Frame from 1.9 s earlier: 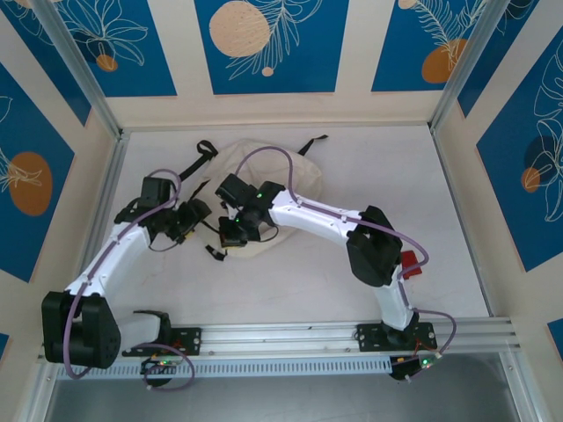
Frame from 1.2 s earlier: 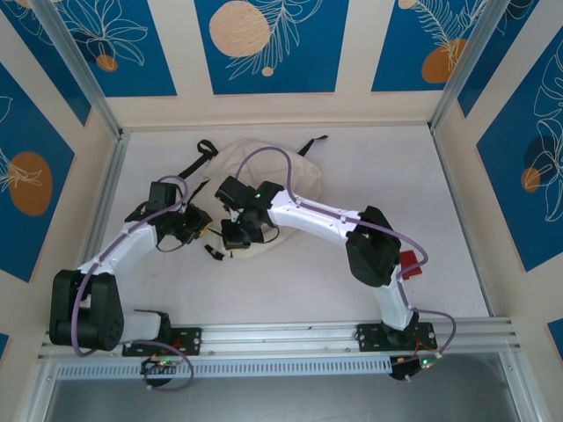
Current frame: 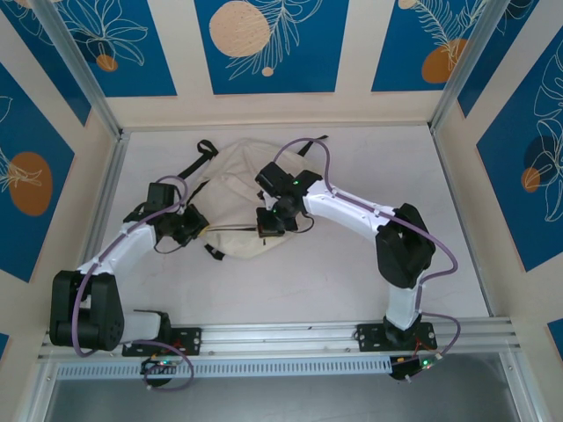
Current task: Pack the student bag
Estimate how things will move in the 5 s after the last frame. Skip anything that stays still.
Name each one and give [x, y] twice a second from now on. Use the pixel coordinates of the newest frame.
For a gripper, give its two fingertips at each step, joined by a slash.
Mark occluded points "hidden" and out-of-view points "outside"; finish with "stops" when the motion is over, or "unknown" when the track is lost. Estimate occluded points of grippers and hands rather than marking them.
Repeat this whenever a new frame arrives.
beige backpack: [258, 198] [256, 199] [256, 199] [256, 199] [251, 198] stops
robot's left gripper: [206, 226]/[206, 226] [202, 223]/[202, 223] [201, 227]/[201, 227] [201, 227]/[202, 227] [182, 231]/[193, 218] [191, 240]/[202, 223] [200, 230]/[202, 228] [201, 234]/[201, 233] [200, 234]/[200, 233] stops
robot's right gripper: [265, 235]/[265, 235] [227, 247]/[227, 247] [259, 243]/[259, 243] [271, 238]/[271, 238] [248, 247]/[248, 247] [220, 248]/[220, 248] [226, 250]/[227, 250] [251, 246]/[251, 246] [255, 241]/[256, 241] [239, 241]/[239, 241] [253, 238]/[253, 238]

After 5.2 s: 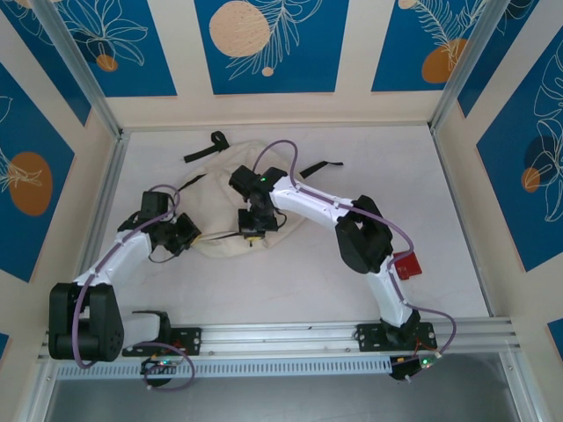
beige backpack: [246, 198] [246, 198] [246, 198] [246, 198] [254, 203] [263, 208] stops
robot's left gripper: [197, 236]/[197, 236] [196, 235]/[196, 235] [196, 237]/[196, 237] [198, 238]/[198, 238] [183, 239]/[198, 224] [190, 227]/[207, 213] [233, 225]/[250, 222] [276, 238]/[292, 244] [289, 245]/[301, 251] [291, 250]/[297, 253] [290, 252]/[297, 255]
robot's right gripper: [253, 237]/[253, 237] [220, 246]/[220, 246] [251, 240]/[251, 240] [257, 237]/[258, 237] [286, 245]/[287, 245] [318, 239]/[330, 241] [316, 231]/[333, 238] [318, 228]/[331, 240] [314, 234]/[327, 253] [312, 225]/[320, 238] [314, 229]/[317, 232]

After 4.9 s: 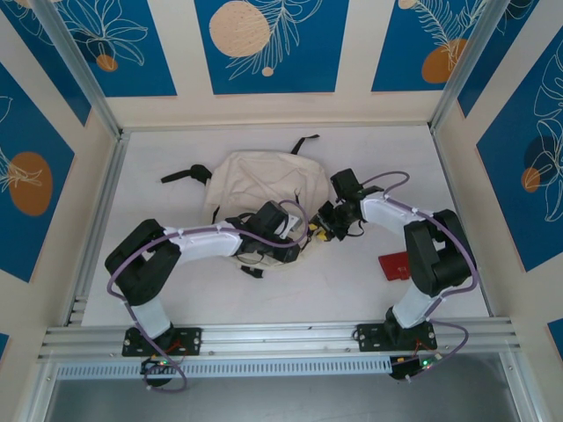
robot's left gripper: [290, 251]/[297, 255] [290, 251]/[300, 255] [291, 253]/[296, 255] [291, 254]/[295, 255] [288, 257]/[291, 258] [287, 258]/[290, 259] stops
robot's right gripper: [312, 228]/[318, 234] [305, 230]/[305, 230] [302, 241]/[302, 241] [304, 243]/[305, 244] [315, 205]/[315, 206] [296, 227]/[306, 230] [295, 235]/[303, 237] [299, 240]/[301, 240] [303, 233]/[303, 233] [308, 229]/[309, 229] [311, 219]/[311, 219]

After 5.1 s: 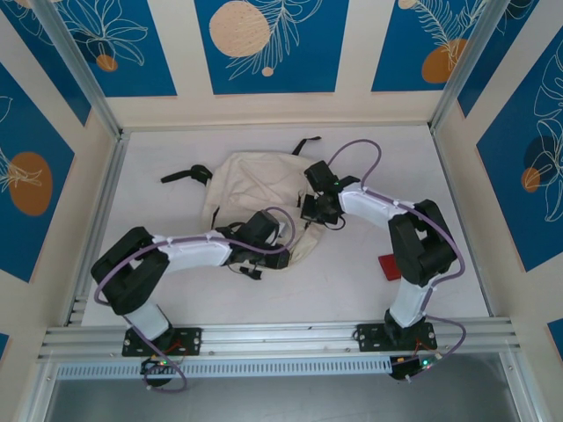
robot's left gripper: [281, 260]/[287, 261] [262, 225]/[282, 227] [284, 196]/[301, 197] [297, 189]/[308, 190] [300, 198]/[306, 199] [301, 195]/[301, 195] [297, 189]/[297, 189] [293, 192]/[294, 192] [269, 190]/[269, 190] [228, 196]/[229, 196] [211, 215]/[212, 215]
robot's right gripper: [312, 217]/[313, 217] [331, 214]/[348, 221] [327, 196]/[343, 207] [325, 191]/[338, 202] [327, 193]/[339, 204] [327, 193]/[337, 204] [309, 192]/[317, 202] [307, 200]/[307, 200] [311, 203]/[311, 204] [312, 205]/[312, 205] [300, 216]/[300, 216]

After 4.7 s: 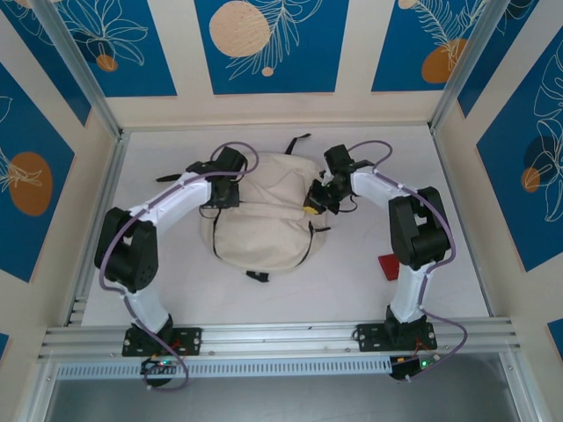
beige backpack: [264, 211] [258, 225] stops
red wallet: [399, 266] [399, 266] [399, 266] [399, 266] [382, 256] [341, 248] [341, 248] [345, 253] [352, 263] stops
robot's left gripper: [221, 201]/[221, 201] [198, 219]/[214, 218] [170, 207]/[203, 200] [165, 207]/[199, 201] [169, 209]/[203, 203] stops
robot's right gripper: [306, 208]/[307, 209] [300, 209]/[317, 217] [364, 233]/[388, 249] [383, 242]/[403, 261] [365, 239]/[383, 253] [325, 231]/[342, 239] [323, 231]/[330, 235] [326, 239]/[328, 241] [336, 252]/[349, 260] [359, 264]/[375, 279] [356, 262]/[362, 268]

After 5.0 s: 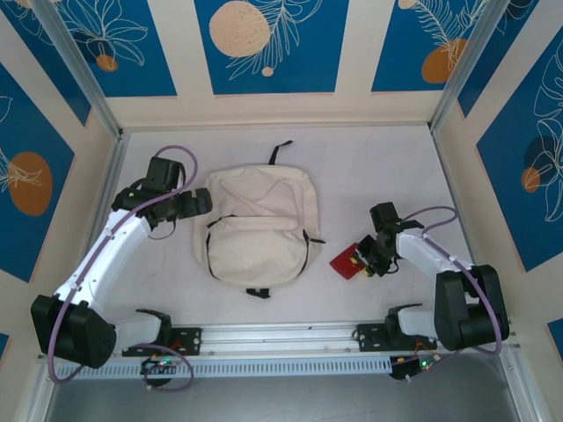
red wallet: [351, 261] [345, 236] [337, 225] [328, 222] [310, 223] [287, 224] [264, 226] [259, 214] [256, 203] [252, 201] [251, 201]
robot's left gripper: [171, 210]/[203, 203] [183, 211]/[214, 204] [227, 198]/[252, 195] [252, 210]/[268, 206] [258, 203]/[258, 203] [257, 193]/[257, 193] [258, 193]/[258, 193] [257, 193]/[258, 193] [230, 198]/[249, 190] [204, 216]/[223, 205] [198, 218]/[218, 206]
robot's right gripper: [356, 262]/[362, 269] [357, 244]/[359, 246] [345, 221]/[346, 222] [337, 219]/[338, 220] [326, 222]/[327, 223] [283, 236]/[284, 236] [274, 224]/[275, 225] [273, 211]/[274, 212] [268, 195]/[271, 200] [263, 206]/[267, 211] [258, 207]/[259, 207]

